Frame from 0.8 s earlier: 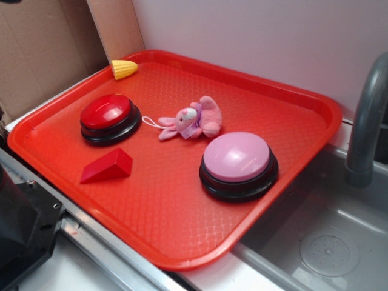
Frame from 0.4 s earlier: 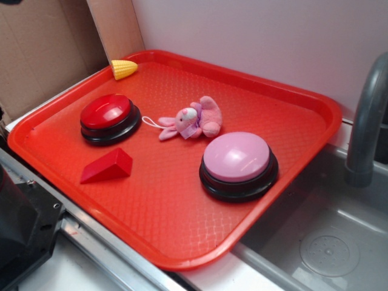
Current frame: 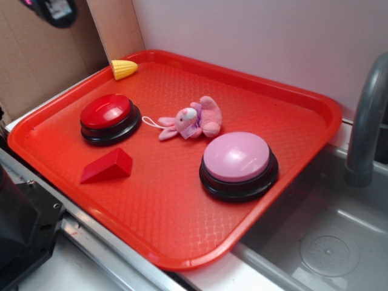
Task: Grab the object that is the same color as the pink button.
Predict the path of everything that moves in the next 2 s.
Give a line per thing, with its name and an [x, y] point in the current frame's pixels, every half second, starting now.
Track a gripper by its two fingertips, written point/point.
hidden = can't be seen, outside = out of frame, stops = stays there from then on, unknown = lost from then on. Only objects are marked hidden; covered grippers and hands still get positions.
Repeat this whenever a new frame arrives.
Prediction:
robot's right gripper: [53, 12]/[74, 23] [129, 47]/[141, 70] [171, 91]/[181, 117] [191, 118]/[201, 143] [192, 118]/[201, 133]

